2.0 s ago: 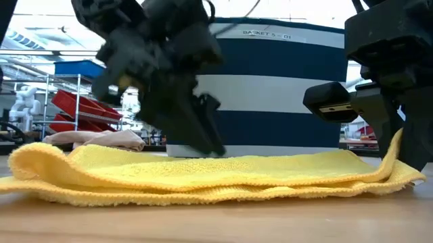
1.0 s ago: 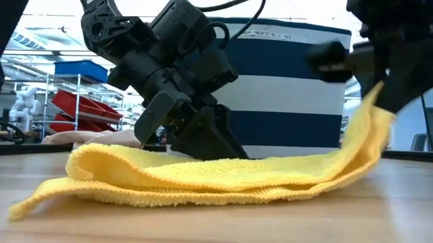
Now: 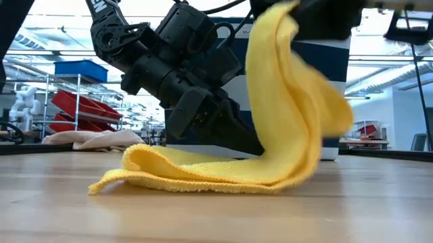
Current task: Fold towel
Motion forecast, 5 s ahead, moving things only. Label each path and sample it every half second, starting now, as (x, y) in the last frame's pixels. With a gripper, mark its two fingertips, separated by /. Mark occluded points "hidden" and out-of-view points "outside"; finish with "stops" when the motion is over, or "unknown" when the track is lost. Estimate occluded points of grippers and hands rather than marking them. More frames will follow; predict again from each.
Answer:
yellow towel: (250, 128) (240, 138) (229, 148) (224, 155) (228, 156) (227, 155) (226, 155) (226, 153) (225, 150) (217, 149) (210, 152)
robot's left gripper: (264, 145)/(261, 149) (263, 146)/(260, 151) (263, 145)/(260, 151) (264, 144)/(261, 149) (262, 124)/(259, 128) (238, 133)/(233, 139) (212, 147)/(202, 154) (183, 130)/(173, 136) (155, 147)/(139, 148) (151, 158)/(136, 161) (162, 154)/(148, 157)
robot's right gripper: (264, 40)/(264, 40) (224, 78)/(223, 78) (217, 87)/(201, 77) (218, 86)/(199, 70) (298, 89)/(266, 80) (335, 131)/(295, 119) (293, 153)/(275, 142) (297, 148)/(295, 147) (295, 127)/(295, 127) (229, 85)/(229, 85) (199, 103)/(198, 102)

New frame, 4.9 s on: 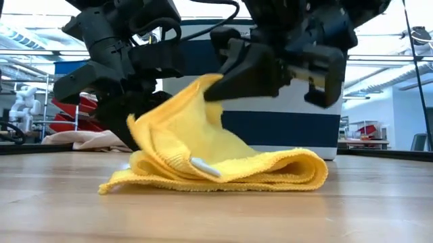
yellow towel: (210, 150) (212, 163) (214, 166) (213, 166) (284, 164) (365, 158) (384, 156) stops
robot's left gripper: (161, 154)/(148, 157) (162, 154)/(149, 157) (161, 153)/(147, 157) (163, 127)/(150, 133) (170, 100)/(157, 103) (171, 98)/(158, 100) (152, 96)/(130, 92) (54, 104)/(15, 91) (14, 109)/outside outside outside
robot's right gripper: (203, 98)/(202, 98) (190, 123)/(183, 111) (231, 125)/(212, 119) (225, 160)/(208, 152) (296, 189)/(274, 183) (403, 164)/(376, 163) (413, 153)/(388, 151) (340, 122)/(321, 123) (335, 115)/(315, 116) (349, 112)/(325, 114) (343, 109)/(320, 111)

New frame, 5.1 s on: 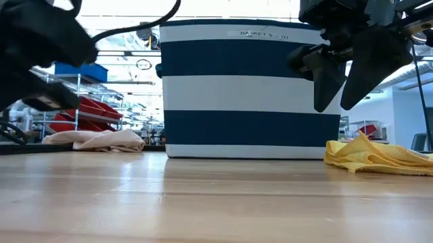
green towel: hidden (53, 127) (143, 101) (146, 119) (146, 128) (146, 128) (146, 128) (146, 128) (146, 128) (146, 128) (151, 128)
robot's left gripper: outside (166, 69)/(166, 69) outside outside (192, 12)/(191, 12) (192, 12)/(191, 12) (193, 11)/(192, 11) (195, 10)/(194, 10) (194, 10)/(194, 10) (196, 8)/(196, 8) outside
robot's right gripper: (343, 109)/(320, 111) (340, 93)/(314, 98) (318, 51)/(292, 61) (289, 52)/(270, 59) (285, 65)/(267, 70) (270, 122)/(256, 121) (259, 114)/(246, 117) (261, 113)/(246, 115) (258, 110)/(244, 112) (257, 111)/(243, 113) (258, 115)/(244, 116)

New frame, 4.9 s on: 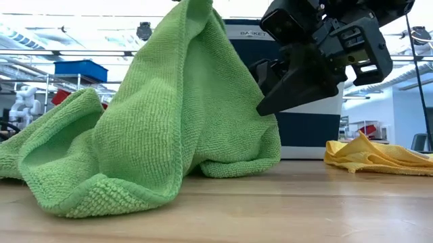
green towel: (150, 128) (155, 128) (140, 120) (136, 119) (135, 120) (134, 120) (137, 119) (160, 113) (230, 97) (278, 91) (283, 118)
robot's left gripper: (203, 1)/(202, 1) (218, 7)/(217, 7) (149, 3)/(148, 2) outside outside (149, 2)/(148, 1) outside (175, 6)/(174, 6) outside outside outside
robot's right gripper: (258, 113)/(243, 114) (258, 114)/(244, 115) (258, 123)/(245, 122) (223, 85)/(216, 86) (240, 93)/(228, 97) (254, 103)/(239, 106) (235, 129)/(226, 127) (235, 130)/(233, 129) outside outside (302, 0)/(301, 0)

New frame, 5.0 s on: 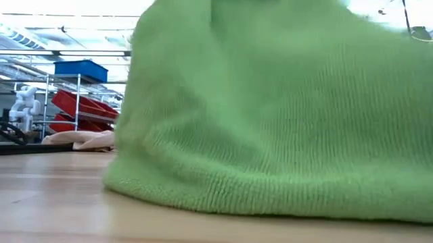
green towel: (284, 116) (273, 140) (261, 154) (269, 165) (269, 165) (265, 165) (261, 159) (262, 125) (263, 91) (262, 84) (255, 80)
robot's left gripper: outside (202, 66)/(201, 66) (195, 63)/(191, 67) (176, 67)/(165, 68) (152, 69)/(128, 64) (119, 126)/(88, 126) (142, 172)/(119, 177) (159, 172)/(147, 178) (155, 102)/(155, 102) outside outside
robot's right gripper: outside (289, 74)/(288, 74) (308, 67)/(295, 64) (361, 80)/(329, 82) (408, 125)/(354, 123) (394, 192)/(349, 179) (384, 190)/(342, 178) (373, 187)/(337, 177) (351, 113)/(351, 113) outside outside

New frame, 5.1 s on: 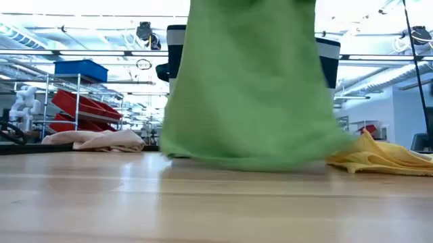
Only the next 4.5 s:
green towel: (252, 74) (248, 69) (266, 90) (263, 99) (241, 126) (196, 193) stops
robot's left gripper: outside outside (130, 7)/(130, 7) (46, 33)/(46, 33) outside outside (136, 129)/(111, 128) (156, 142)/(134, 138) (146, 159)/(122, 149) (143, 141)/(137, 137)
robot's right gripper: outside outside (409, 6)/(409, 6) outside outside (400, 67)/(338, 87) (312, 114)/(287, 119) (283, 153)/(263, 153) (281, 151)/(262, 152) (274, 153)/(258, 153)

